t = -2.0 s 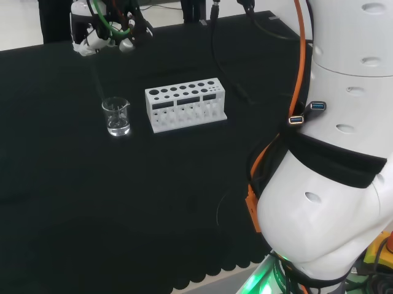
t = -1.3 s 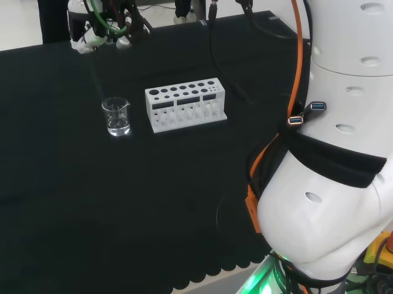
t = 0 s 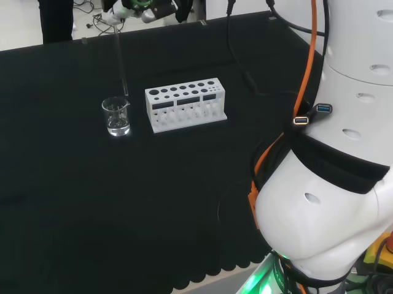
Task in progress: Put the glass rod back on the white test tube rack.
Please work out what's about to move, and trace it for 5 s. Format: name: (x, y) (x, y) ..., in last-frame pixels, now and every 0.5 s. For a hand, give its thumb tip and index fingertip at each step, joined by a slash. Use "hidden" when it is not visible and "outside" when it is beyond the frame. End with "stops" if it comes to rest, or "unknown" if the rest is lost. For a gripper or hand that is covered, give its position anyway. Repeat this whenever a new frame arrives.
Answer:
clear glass rod: (120, 56) (135, 46) (149, 37) (161, 30) (169, 35) (174, 39) (174, 42) (171, 43) (163, 45) (154, 49) (155, 49)
five-fingered robot hand: (114, 20)/(106, 18) (129, 10)/(121, 8) (143, 2)/(136, 0) (156, 0)/(149, 0) (166, 0)/(158, 0) (172, 5)/(164, 2) (171, 8)/(164, 5) (168, 8)/(161, 6) (159, 11)/(152, 7) (150, 13)/(143, 10) (151, 14)/(144, 10)

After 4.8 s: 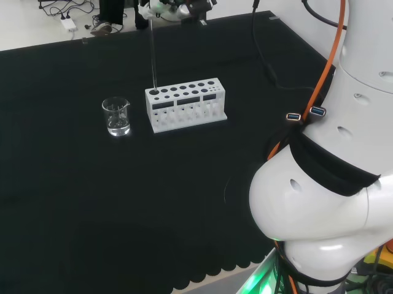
clear glass rod: (153, 50) (158, 48) (159, 49) (161, 50) (165, 52) (165, 54) (163, 54) (161, 55) (165, 53) (168, 51) (166, 53)
five-fingered robot hand: (149, 15)/(142, 11) (154, 13)/(146, 10) (155, 14)/(148, 11) (158, 15)/(151, 12) (161, 16)/(154, 13) (161, 18)/(154, 15) (160, 20)/(153, 17) (158, 21)/(151, 18) (162, 19)/(154, 16) (165, 16)/(158, 13) (162, 19)/(155, 16)

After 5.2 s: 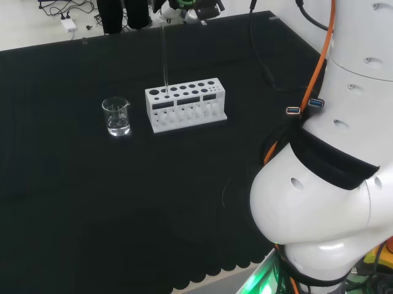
clear glass rod: (165, 55) (166, 57) (167, 60) (166, 65) (166, 69) (167, 75) (168, 82) (168, 83) (167, 84) stops
five-fingered robot hand: (161, 21)/(154, 18) (162, 23)/(155, 20) (165, 25)/(158, 22) (164, 31)/(156, 27) (163, 36)/(156, 32) (165, 43)/(158, 40) (166, 50)/(159, 47) (168, 52)/(161, 48) (169, 53)/(161, 47) (169, 52)/(159, 43) (168, 51)/(156, 40)

